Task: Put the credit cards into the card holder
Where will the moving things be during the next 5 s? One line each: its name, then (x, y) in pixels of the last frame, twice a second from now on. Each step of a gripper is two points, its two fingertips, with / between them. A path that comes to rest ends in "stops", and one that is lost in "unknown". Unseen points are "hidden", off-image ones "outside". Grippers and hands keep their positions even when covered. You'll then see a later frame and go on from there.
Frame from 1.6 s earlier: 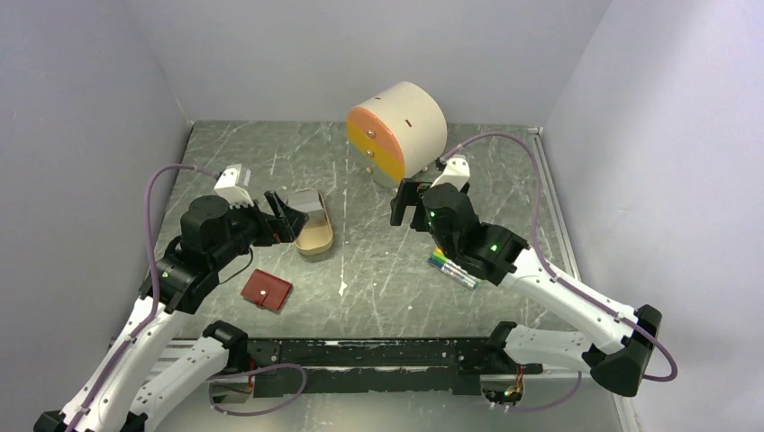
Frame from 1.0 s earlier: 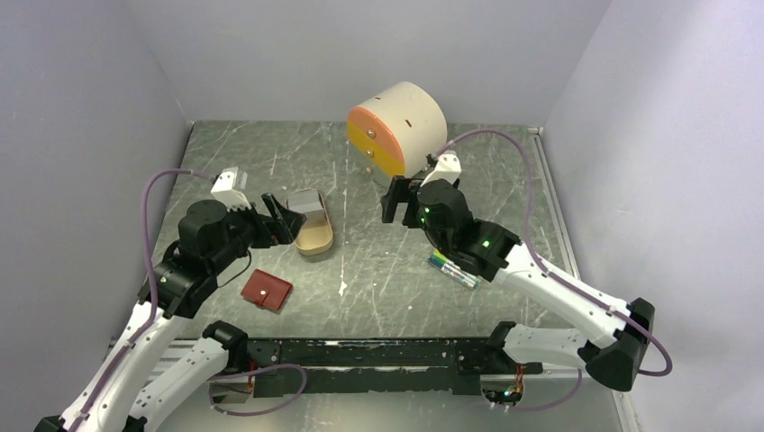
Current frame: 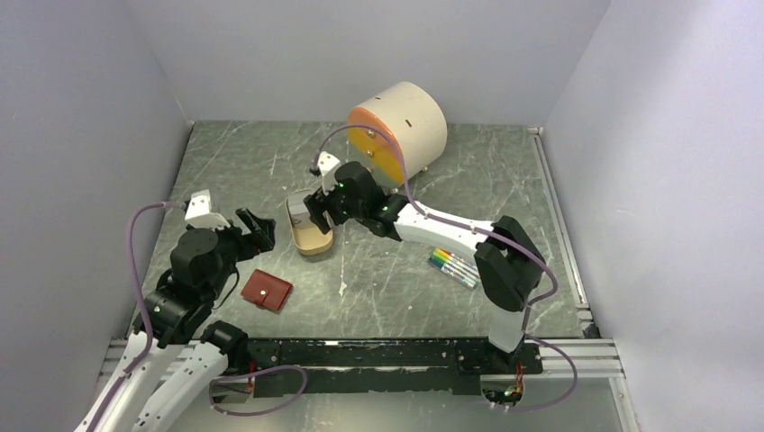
red card holder: (266, 290) (266, 290) (266, 290) (269, 290) (289, 288) (323, 273) (330, 279) (334, 270) (338, 257) (339, 236) (338, 225)
robot's left gripper: (240, 228)/(272, 220) (196, 240)/(227, 222) (181, 252)/(206, 229) (181, 254)/(206, 231) (195, 248)/(222, 228) (284, 236)/(309, 245) (318, 257)/(327, 266) (326, 249)/(331, 256) (332, 260)/(334, 262) (335, 240)/(337, 242) (335, 228)/(336, 231)
robot's right gripper: (312, 219)/(332, 199) (282, 241)/(300, 232) (270, 282)/(288, 270) (274, 291)/(286, 281) (304, 275)/(304, 275) (339, 267)/(339, 267) (343, 266)/(343, 266) (346, 255)/(347, 254) (351, 245)/(351, 242) (359, 229)/(377, 223) (353, 213)/(363, 216)

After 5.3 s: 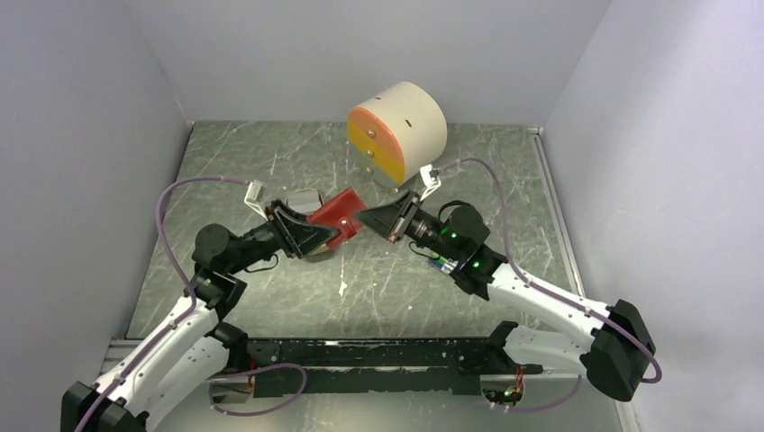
red card holder: (337, 218) (343, 236) (349, 253) (336, 241) (322, 230) (319, 229) (317, 230) (313, 230) (316, 233) stops
robot's left gripper: (332, 223)/(336, 230) (328, 235)/(335, 240) (336, 246)/(340, 251) (333, 243)/(334, 243) (312, 227)/(313, 227) (313, 227)/(314, 227) (311, 227)/(312, 227) (305, 227)/(307, 227) (311, 231)/(312, 231) stops
robot's right gripper: (355, 212)/(355, 212) (360, 225)/(360, 224) (357, 242)/(357, 241) (351, 218)/(358, 214) (334, 226)/(346, 222) (317, 233)/(332, 228) (334, 228)/(334, 228) (329, 230)/(339, 227) (313, 229)/(327, 224) (314, 230)/(326, 227) (321, 238)/(336, 233)

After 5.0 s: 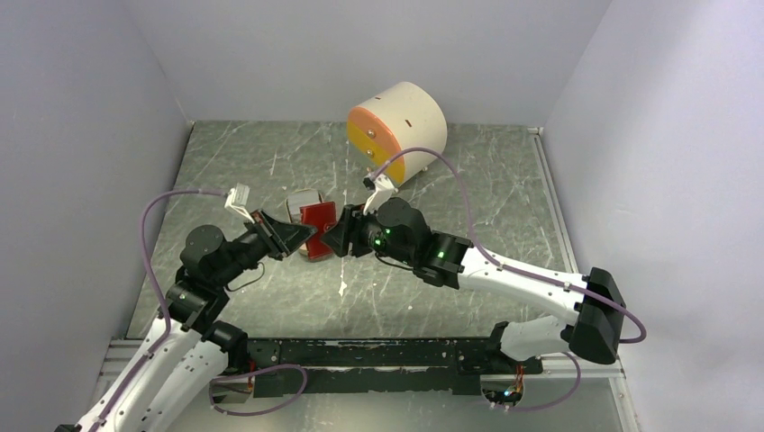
red card holder: (320, 230) (323, 228) (323, 228) (322, 228) (321, 231) (318, 234) (319, 233) (319, 236) (323, 237) (338, 256) (351, 282)
robot's left gripper: (315, 228)/(316, 228) (318, 227)/(319, 227) (319, 228)/(320, 228) (319, 227)/(320, 227) (319, 231)/(320, 231) (313, 233)/(314, 232) (312, 230)/(313, 230) (314, 235)/(315, 235) (317, 235)/(318, 235) (314, 243)/(325, 239) (312, 257)/(328, 250)
robot's right gripper: (321, 237)/(336, 233) (328, 232)/(342, 228) (327, 230)/(344, 226) (325, 228)/(340, 225) (327, 230)/(327, 230) (340, 227)/(340, 227) (353, 232)/(356, 231) (336, 227)/(352, 225) (341, 232)/(343, 232) (359, 246)/(359, 246) (359, 274)/(359, 274)

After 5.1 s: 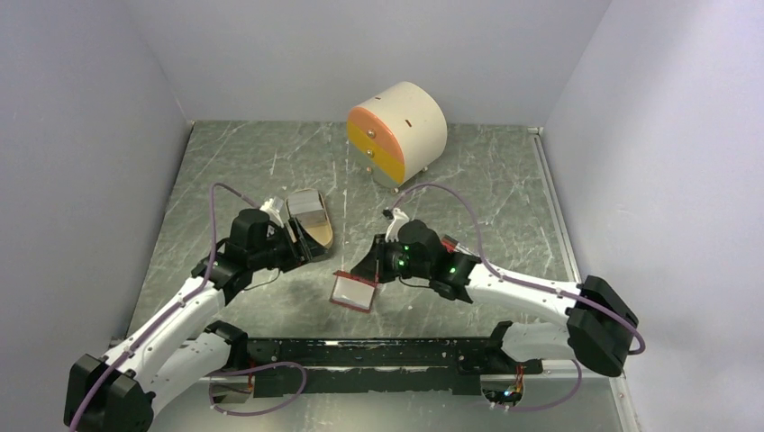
red card holder: (355, 290) (360, 283) (366, 276) (370, 270) stops
robot's left gripper: (312, 259)/(327, 251) (312, 266)/(326, 258) (318, 264)/(330, 258) (331, 260)/(347, 252) (346, 255)/(355, 252) (362, 260)/(371, 257) (383, 268)/(390, 266) (360, 262)/(373, 257) (344, 270)/(357, 265) (334, 272)/(345, 269) (335, 270)/(344, 268)
robot's right gripper: (353, 271)/(353, 271) (380, 271)/(380, 271) (391, 273)/(391, 273) (409, 276)/(409, 276) (409, 274)/(409, 274) (410, 276)/(413, 276) (403, 250)/(412, 250) (377, 253)/(384, 254) (389, 274)/(394, 274) stops

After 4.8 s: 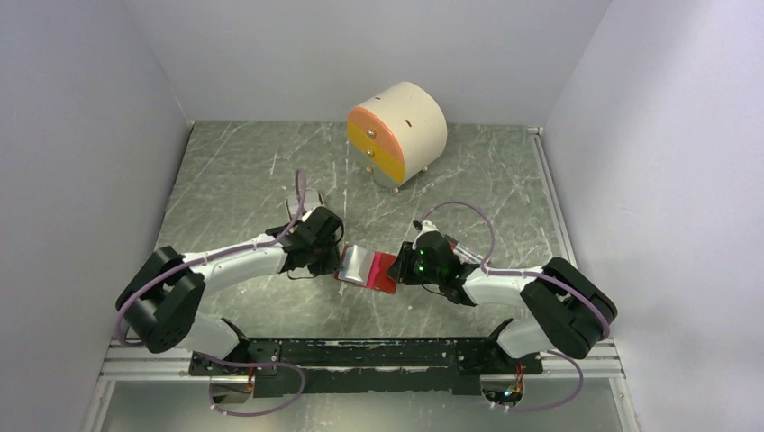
red card holder: (368, 270) (370, 271) (370, 272) (370, 272) (371, 272) (374, 272) (382, 273) stops
robot's left gripper: (333, 271)/(343, 268) (341, 268)/(351, 266) (340, 265)/(351, 263) (340, 266)/(351, 264) (341, 267)/(352, 265) (343, 267)/(354, 266) (358, 267)/(370, 266) (370, 270)/(381, 269) (380, 274)/(389, 273) (365, 265)/(377, 263) (338, 279)/(353, 275)

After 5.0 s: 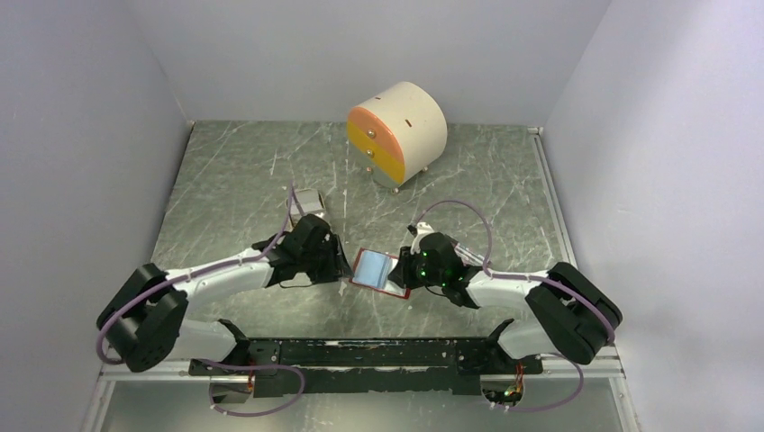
red card holder: (382, 273) (385, 272) (388, 270) (390, 270) (387, 277) (371, 287) (352, 296) (339, 297) stops
robot's left gripper: (338, 279)/(353, 275) (346, 280)/(363, 274) (360, 271)/(374, 265) (368, 265)/(379, 261) (369, 262)/(370, 262) (347, 286)/(347, 286) (324, 291)/(325, 290) (312, 293)/(313, 292) (308, 295)/(309, 294) stops
robot's right gripper: (389, 277)/(393, 276) (387, 280)/(391, 279) (387, 281)/(390, 280) (386, 281)/(390, 280) (388, 284)/(393, 283) (367, 256)/(373, 255) (329, 224)/(340, 212) (316, 222)/(323, 199) (310, 223)/(313, 198) (308, 220)/(310, 197) (306, 224)/(306, 201)

